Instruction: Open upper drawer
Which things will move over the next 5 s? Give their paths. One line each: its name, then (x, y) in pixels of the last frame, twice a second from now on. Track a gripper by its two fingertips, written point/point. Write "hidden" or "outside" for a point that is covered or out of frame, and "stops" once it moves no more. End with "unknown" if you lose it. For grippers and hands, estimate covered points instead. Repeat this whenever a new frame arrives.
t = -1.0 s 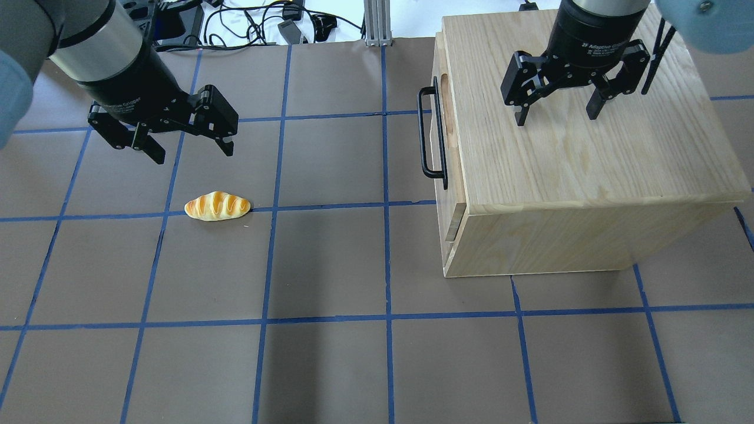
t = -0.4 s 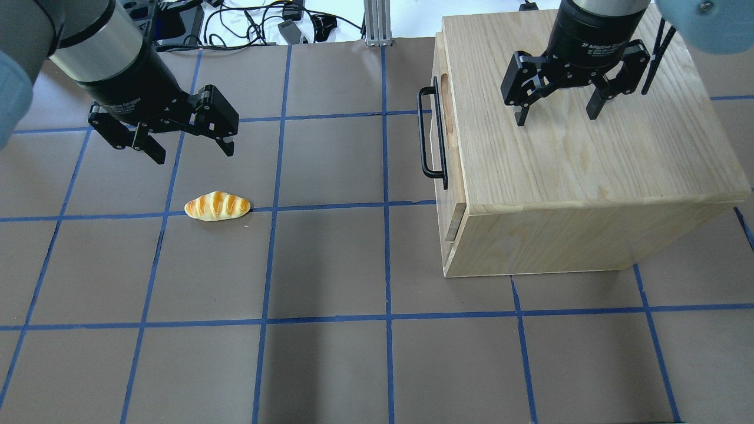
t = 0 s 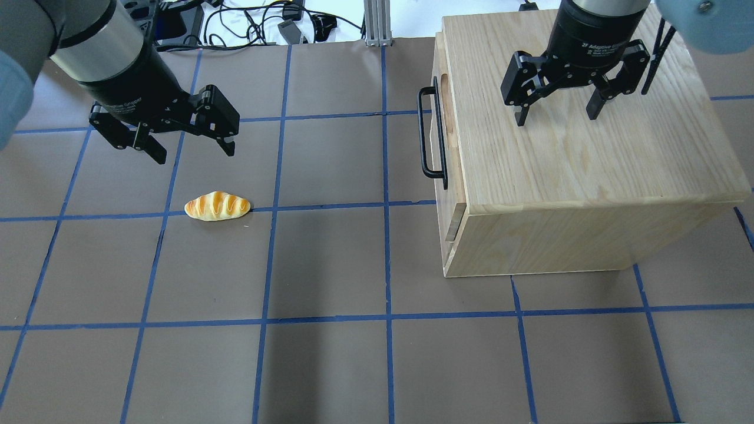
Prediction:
wooden drawer with black handle: (534, 134) (534, 134) (534, 134) (534, 134) (534, 134) (534, 134) (521, 135) (504, 135) (473, 136) (410, 139) (381, 140)
robot's left gripper: (167, 158)/(230, 150) (168, 159)/(231, 151) (188, 155)/(249, 147) (275, 125)/(330, 114) (346, 112)/(397, 99) (373, 123)/(421, 109) (383, 138)/(430, 126) (371, 142)/(416, 130) (319, 142)/(362, 129) (268, 141)/(311, 124) (230, 139)/(274, 121)

